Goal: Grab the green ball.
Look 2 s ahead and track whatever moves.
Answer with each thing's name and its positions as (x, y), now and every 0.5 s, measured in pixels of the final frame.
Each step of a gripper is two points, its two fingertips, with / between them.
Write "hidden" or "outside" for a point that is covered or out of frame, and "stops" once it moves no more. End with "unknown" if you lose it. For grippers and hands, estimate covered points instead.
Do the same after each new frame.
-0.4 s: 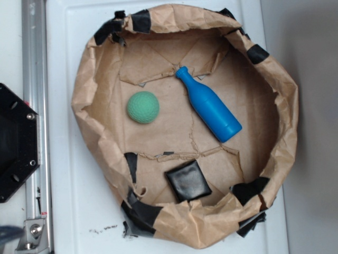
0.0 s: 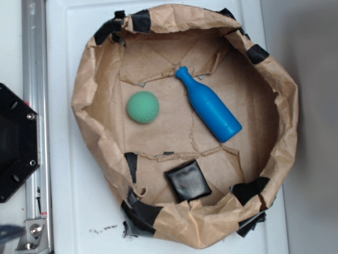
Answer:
robot's right gripper: outside (98, 78)/(90, 148) (163, 84)/(156, 132) (163, 115)/(154, 148) (155, 120)/(148, 143)

